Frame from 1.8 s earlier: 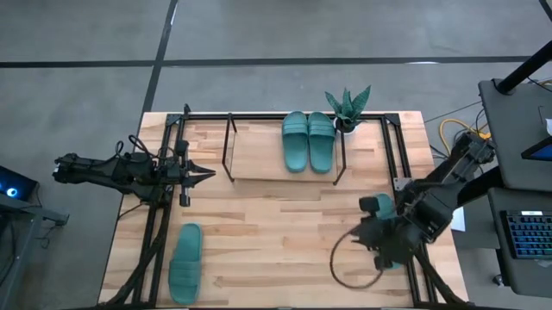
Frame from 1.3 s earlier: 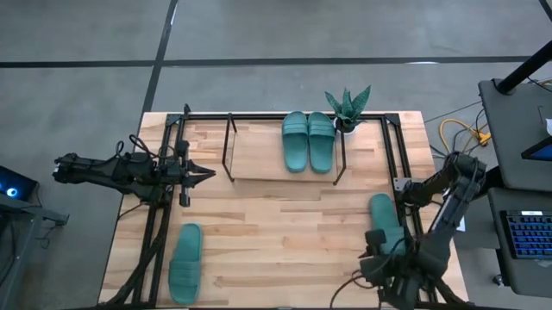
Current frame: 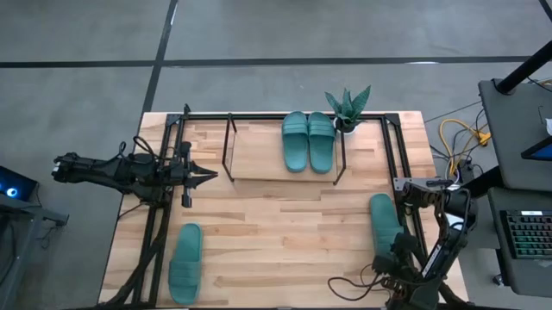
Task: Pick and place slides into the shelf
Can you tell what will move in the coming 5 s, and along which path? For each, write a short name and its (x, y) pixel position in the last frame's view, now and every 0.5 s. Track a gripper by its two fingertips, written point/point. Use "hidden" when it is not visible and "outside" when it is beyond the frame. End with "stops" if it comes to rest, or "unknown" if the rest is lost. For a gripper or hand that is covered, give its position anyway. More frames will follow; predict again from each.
teal slide sandal: (387, 232) (387, 232) (387, 232) (364, 230) (335, 230) (318, 214) (302, 198) (298, 191) (298, 188) stops
robot's left gripper: (219, 174)/(219, 175) (220, 175)/(220, 176) (222, 176)/(222, 177) (222, 176)/(222, 176) (221, 176)/(221, 176) (221, 175)/(221, 175) (232, 194)/(232, 196) (252, 182)/(252, 193) (269, 179)/(268, 189) (283, 173)/(283, 181) (286, 170)/(286, 175)
robot's right gripper: (389, 253)/(391, 246) (389, 248)/(391, 241) (390, 245)/(390, 245) (364, 241)/(364, 241) (348, 235)/(348, 235) (327, 228)/(327, 228) (315, 205)/(315, 205) (313, 203)/(313, 203) (314, 195)/(314, 195) stops

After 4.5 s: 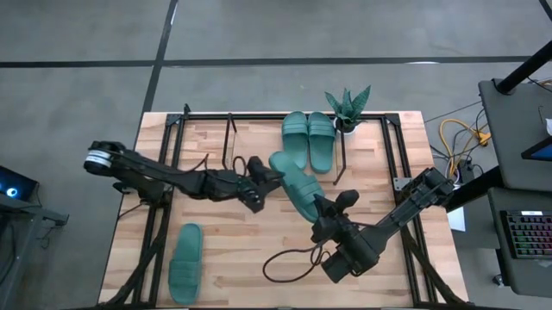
teal slide sandal: (298, 188) (297, 186) (297, 184) (293, 185) (288, 191) (289, 193) (289, 192) (289, 191) (288, 183) (280, 165) (275, 158)
robot's left gripper: (283, 173)/(283, 181) (286, 170)/(286, 175) (282, 167)/(282, 169) (278, 170)/(278, 172) (274, 175)/(274, 177) (275, 177)/(275, 179) (275, 176)/(275, 178) (275, 174)/(275, 179) (251, 153)/(254, 169) (215, 140)/(220, 156) (214, 146)/(218, 161)
robot's right gripper: (314, 195)/(314, 195) (313, 197)/(314, 196) (312, 198)/(314, 196) (318, 221)/(321, 213) (320, 237)/(322, 230) (314, 225)/(315, 218) (308, 221)/(309, 214) (307, 217)/(308, 216) (306, 209)/(307, 208) (292, 191)/(292, 190) (280, 182)/(281, 182)

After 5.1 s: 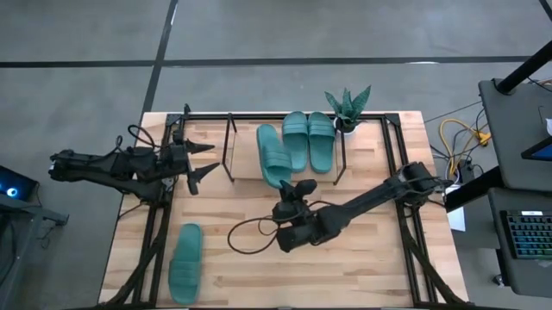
robot's right gripper: (280, 182)/(280, 182) (274, 184)/(274, 183) (273, 180)/(273, 180) (274, 183)/(274, 182) (276, 184)/(276, 183) (274, 187)/(274, 184) (277, 190)/(279, 182) (274, 198)/(275, 189) (277, 190)/(277, 182) (278, 180)/(277, 173) (275, 172)/(275, 165)

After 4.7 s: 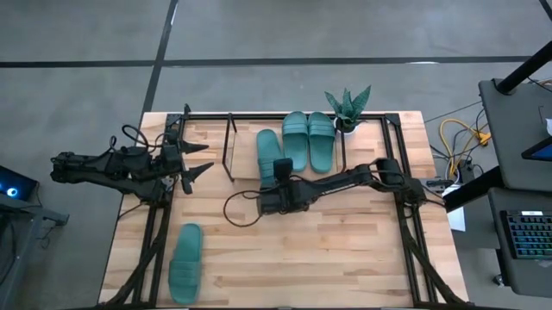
robot's right gripper: (278, 175)/(278, 168) (275, 170)/(275, 167) (278, 165)/(278, 165) (278, 169)/(278, 169) (278, 170)/(278, 170) (281, 173)/(281, 173) (280, 178)/(280, 178) (277, 184)/(280, 178) (278, 186)/(280, 178) (293, 198)/(294, 193) (302, 274)/(299, 270)

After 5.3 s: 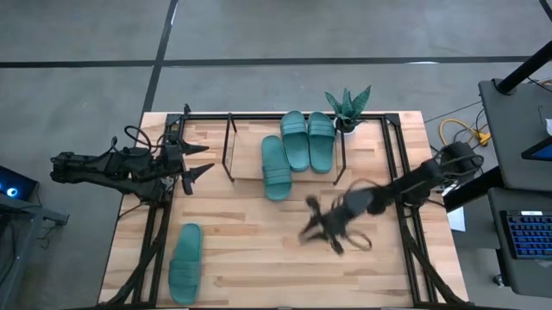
teal slide sandal: (185, 264) (185, 264) (185, 264) (185, 264) (185, 264) (185, 264) (185, 264) (185, 263) (189, 259) (202, 249) (213, 233)
robot's left gripper: (212, 149)/(217, 164) (212, 151)/(217, 166) (221, 170)/(221, 185) (206, 232)/(209, 240) (197, 259)/(198, 270) (193, 262)/(195, 274) (190, 270)/(191, 278) (189, 274)/(189, 275) (193, 273)/(193, 273) (205, 263)/(205, 263) (218, 243)/(218, 243)
robot's right gripper: (299, 242)/(298, 239) (305, 182)/(305, 178) (327, 197)/(326, 193) (328, 194)/(328, 191) stops

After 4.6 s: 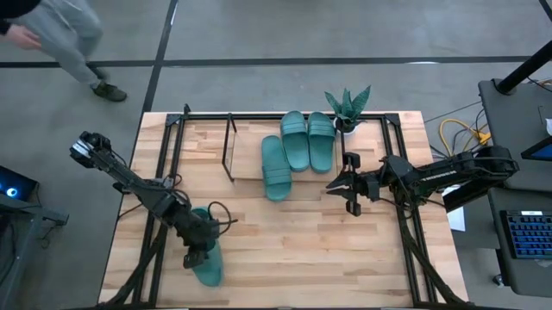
teal slide sandal: (205, 247) (215, 230) (225, 212) (228, 207) (228, 206) (229, 205) (229, 204) (228, 203) (228, 201) (228, 193) (242, 180)
robot's left gripper: (208, 260)/(208, 260) (220, 235)/(220, 235) (222, 221)/(222, 221) (226, 214)/(226, 214) (227, 214)/(227, 214) (227, 215)/(227, 215) (228, 214)/(228, 214) (230, 215)/(229, 215) (230, 215)/(230, 215) (232, 211)/(231, 213) (225, 184)/(223, 191)
robot's right gripper: (326, 192)/(326, 188) (325, 194)/(325, 191) (307, 211)/(306, 203) (281, 220)/(280, 217) (264, 225)/(262, 225) (259, 230)/(256, 230) (254, 232)/(250, 232) (243, 233)/(239, 234) (238, 225)/(235, 225) (237, 220)/(237, 220) (243, 210)/(242, 210)

